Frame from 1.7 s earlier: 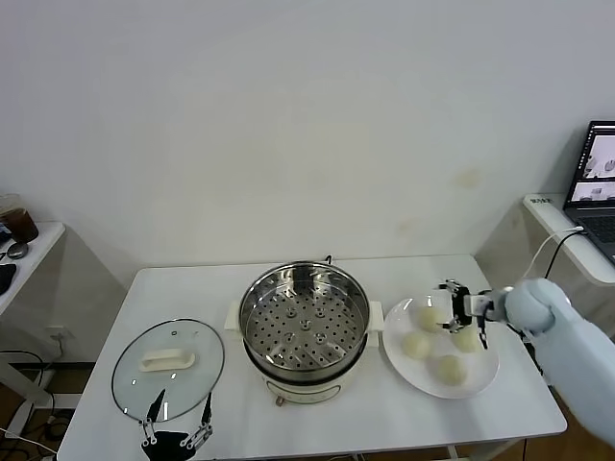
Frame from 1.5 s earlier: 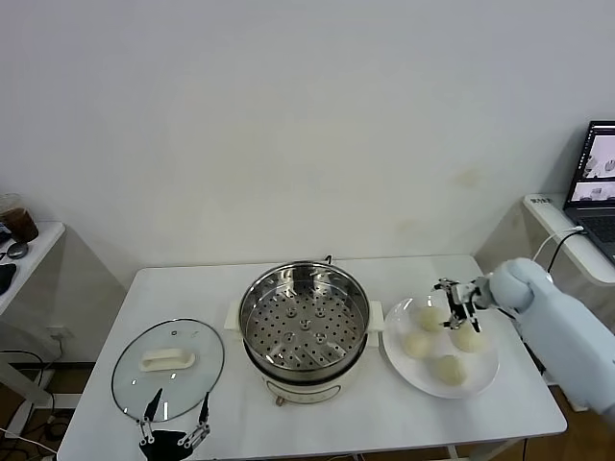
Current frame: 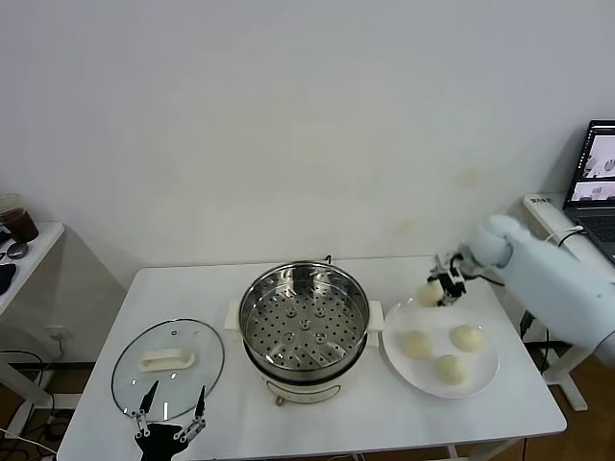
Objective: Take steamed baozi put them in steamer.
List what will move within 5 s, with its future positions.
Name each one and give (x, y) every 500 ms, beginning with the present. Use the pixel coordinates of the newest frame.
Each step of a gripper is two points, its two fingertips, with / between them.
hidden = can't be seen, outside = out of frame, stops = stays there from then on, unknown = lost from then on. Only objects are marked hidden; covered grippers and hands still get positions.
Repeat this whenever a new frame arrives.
white baozi: (430, 294) (370, 246) (290, 285) (289, 296) (294, 294) stops
robot's left gripper: (158, 378)/(203, 384) (151, 370)/(197, 375) (142, 368)/(188, 372) (138, 368)/(184, 371) (138, 368)/(184, 372) (136, 368)/(183, 371) (133, 366)/(179, 370) (135, 364)/(182, 369) (128, 365)/(176, 369) stops
robot's right gripper: (412, 265)/(421, 287) (325, 248)/(342, 268) (277, 288)/(302, 299) (280, 294)/(305, 298) (283, 291)/(310, 296) (288, 277)/(323, 290) (381, 268)/(406, 299) (436, 309)/(453, 344) (426, 327)/(441, 360) (411, 329)/(424, 361) (411, 337)/(420, 357)

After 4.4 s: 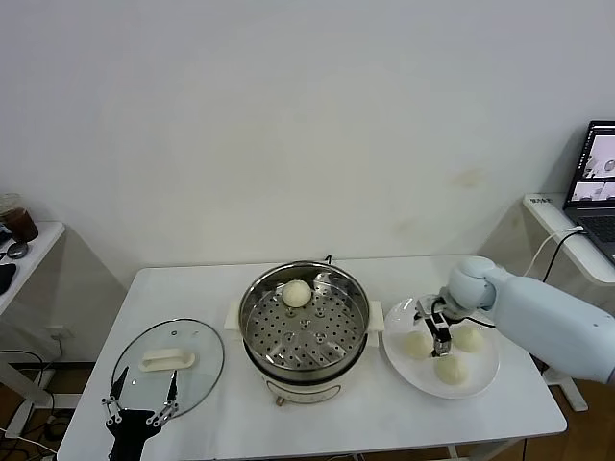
white baozi: (416, 345) (416, 343) (406, 338) (363, 324) (320, 310) (283, 301) (273, 314) (268, 321) stops
robot's left gripper: (126, 366)/(174, 369) (125, 367)/(173, 370) (127, 364)/(175, 367) (134, 353)/(181, 358) (125, 351)/(172, 355) (119, 351)/(167, 354) (116, 351)/(164, 354) (116, 351)/(165, 354) (123, 349)/(171, 353) (126, 353)/(174, 357) (120, 357)/(168, 361)
robot's right gripper: (412, 329)/(426, 361) (411, 336)/(421, 358) (416, 324)/(424, 343) (389, 264)/(396, 285) (315, 274)/(321, 296) (276, 303)/(280, 326) (267, 313)/(270, 335) (272, 295)/(279, 330) (351, 281)/(366, 316) (439, 321)/(458, 357) (455, 347)/(472, 383)

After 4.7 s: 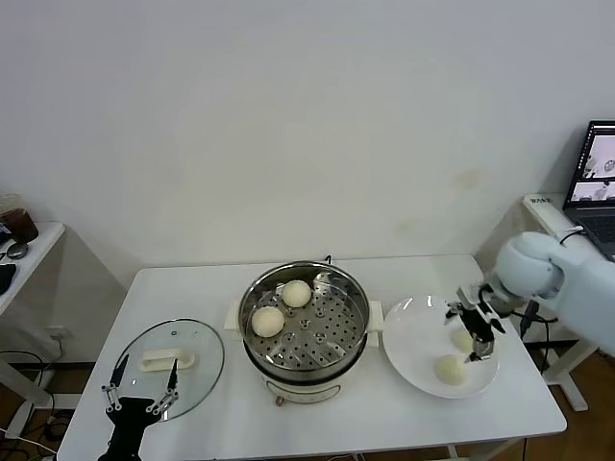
white baozi: (450, 369) (450, 369) (450, 368) (450, 347) (409, 297) (365, 288) (337, 314) (309, 339) (307, 344) stops
robot's left gripper: (126, 354)/(173, 358) (117, 358)/(166, 361) (115, 358)/(164, 361) (116, 355)/(164, 359) (119, 348)/(169, 351) (116, 343)/(165, 346) (112, 344)/(161, 346) (111, 347)/(161, 349) (110, 345)/(160, 347) (119, 340)/(168, 344) (127, 339)/(175, 344)
robot's right gripper: (451, 337)/(469, 373) (453, 350)/(469, 386) (446, 360)/(456, 385) (449, 343)/(457, 364) (397, 270)/(409, 291) (303, 294)/(324, 310) (288, 327)/(313, 334) (297, 342)/(324, 344) (299, 315)/(339, 323) (382, 278)/(411, 307) (462, 308)/(481, 341)

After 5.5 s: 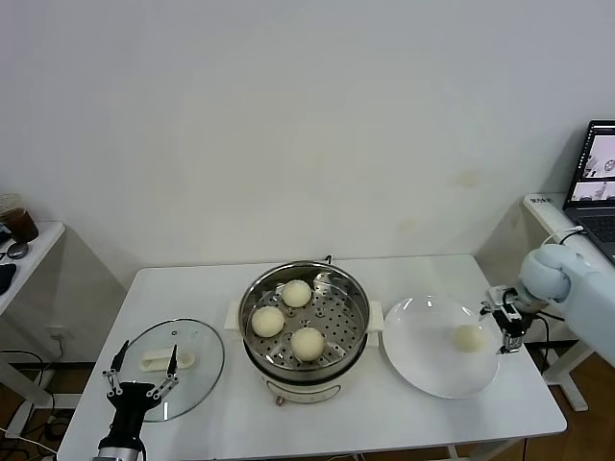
white baozi: (467, 338) (467, 338) (466, 335) (446, 298) (380, 276) (336, 289) (328, 306) stops
robot's left gripper: (126, 339)/(173, 344) (119, 341)/(167, 344) (117, 341)/(165, 344) (118, 337)/(166, 340) (120, 336)/(168, 340) (114, 337)/(162, 340) (113, 337)/(161, 340) (111, 336)/(160, 338) (109, 340)/(158, 341) (109, 345)/(159, 346) (94, 359)/(132, 373)
robot's right gripper: (480, 324)/(496, 357) (464, 324)/(477, 356) (462, 329)/(469, 349) (448, 289)/(455, 310) (363, 263)/(369, 286) (331, 289)/(336, 311) (327, 301)/(333, 324) (321, 288)/(328, 324) (327, 256)/(318, 294) (369, 245)/(339, 275) (476, 292)/(434, 302)

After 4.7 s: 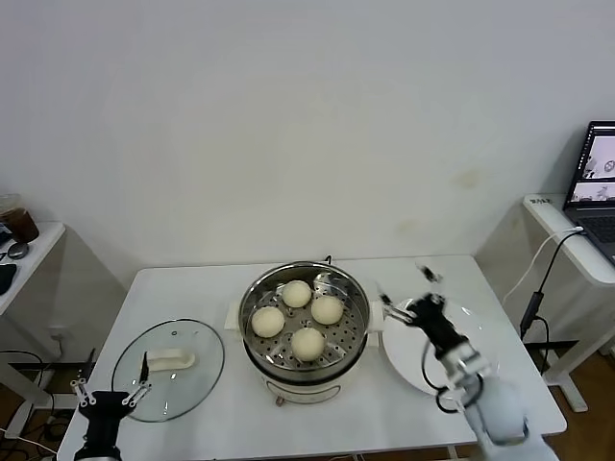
glass lid with cream handle: (168, 370) (168, 370) (168, 370) (168, 370) (167, 369) (160, 364) (142, 346) (174, 321) (236, 310) (273, 311) (304, 314)
robot's left gripper: (93, 348)/(144, 351) (119, 365)/(142, 384) (146, 349)/(155, 370) (158, 328)/(165, 349) (163, 327)/(167, 342) (160, 331)/(161, 334) (135, 314)/(137, 316) (154, 275)/(157, 278) (224, 265)/(225, 268) (280, 265)/(281, 268) (299, 271)/(300, 274)
robot's right gripper: (417, 259)/(380, 280) (494, 310)/(451, 317) (500, 331)/(457, 335) (495, 335)/(452, 340) (491, 337)/(447, 343) (484, 337)/(441, 344) (471, 338)/(429, 347) (458, 341)/(417, 351) (449, 342)/(410, 352) (447, 344)/(407, 355) (446, 348)/(407, 359)

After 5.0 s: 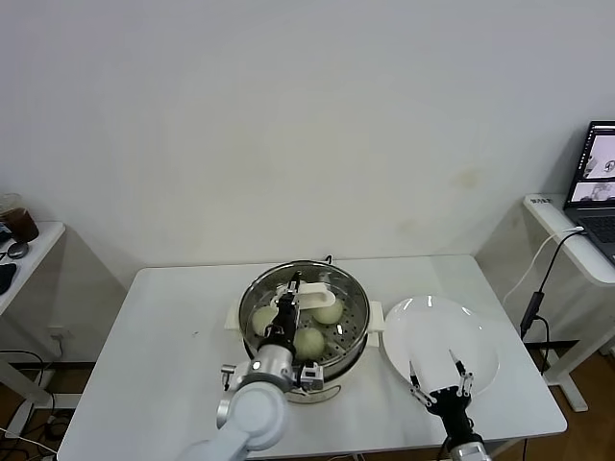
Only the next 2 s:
robot's left gripper: (299, 271)/(300, 274) (299, 271)/(300, 275) (295, 267)/(298, 279) (289, 277)/(315, 306) (204, 342)/(254, 354)
robot's right gripper: (446, 348)/(407, 359) (443, 348)/(405, 360) (440, 349)/(401, 361) (437, 349)/(399, 362) (429, 357)/(391, 370)

